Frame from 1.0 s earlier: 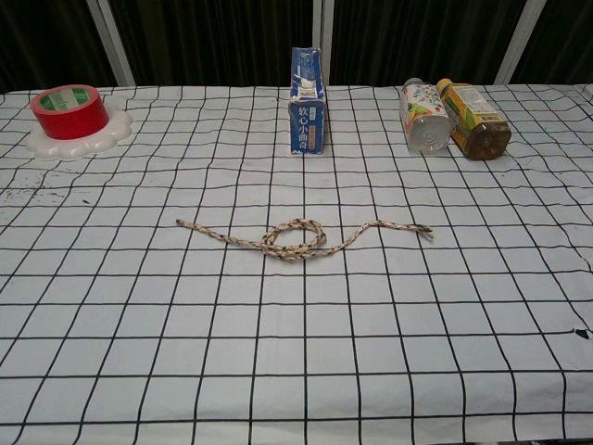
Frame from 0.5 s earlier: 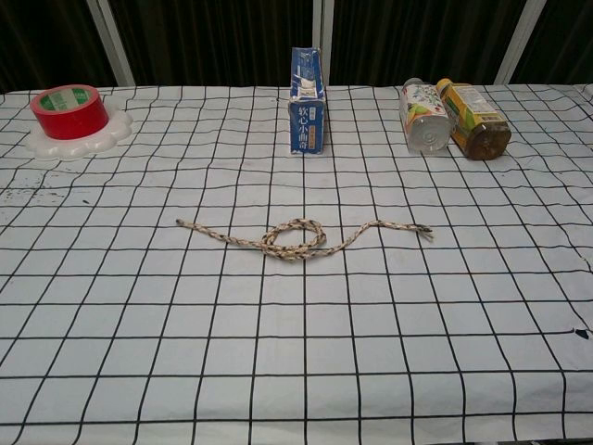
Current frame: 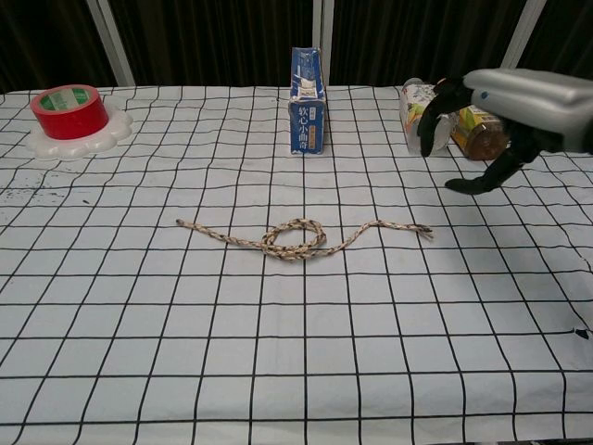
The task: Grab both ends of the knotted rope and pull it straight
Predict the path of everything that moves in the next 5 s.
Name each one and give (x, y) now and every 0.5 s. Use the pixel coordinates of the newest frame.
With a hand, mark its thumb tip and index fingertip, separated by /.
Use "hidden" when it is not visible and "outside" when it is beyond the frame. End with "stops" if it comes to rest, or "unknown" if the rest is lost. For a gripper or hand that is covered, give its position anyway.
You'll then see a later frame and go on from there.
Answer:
left robot hand: outside outside outside outside outside outside (160, 205)/(179, 177) (194, 233)/(202, 211) (204, 231)/(208, 218) (203, 234)/(209, 224) (204, 235)/(206, 228)
right robot hand: (447, 184)/(425, 155) (380, 231)/(366, 210) (368, 228)/(360, 218) (363, 226)/(359, 222) (363, 217)/(360, 214) (366, 207)/(363, 203) (369, 201)/(365, 198) (368, 204)/(364, 201) (367, 207)/(363, 204) stops

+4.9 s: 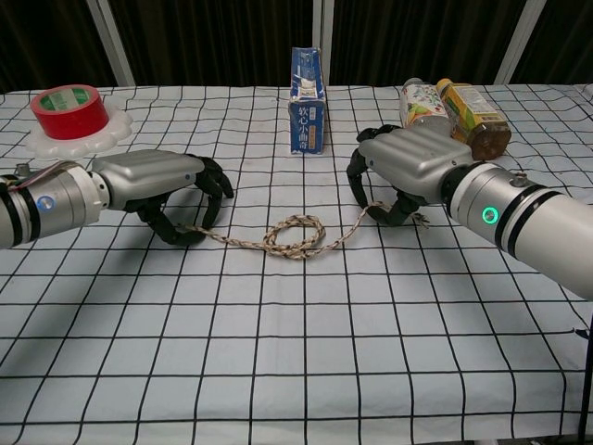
beige braided rope: (301, 234) (301, 234) (301, 233) (299, 225) (301, 217) (307, 218) (314, 226) (317, 225) (317, 218) (318, 225) (322, 225)
left robot hand: (204, 235)/(206, 228) (205, 235)/(205, 229) (203, 235)/(203, 228) (186, 220)/(186, 214) (153, 209)/(153, 202) (108, 210)/(108, 202) (88, 214)/(87, 207) (76, 215)/(75, 208) (74, 218)/(73, 212) (75, 225)/(79, 214) (77, 233)/(100, 208)
right robot hand: (368, 210)/(364, 207) (369, 211)/(365, 208) (371, 210)/(368, 207) (383, 195)/(379, 192) (422, 175)/(419, 172) (501, 163)/(497, 159) (556, 171)/(553, 167) (570, 177)/(566, 174) (568, 188)/(565, 184) (566, 204)/(556, 193) (565, 224)/(533, 182)

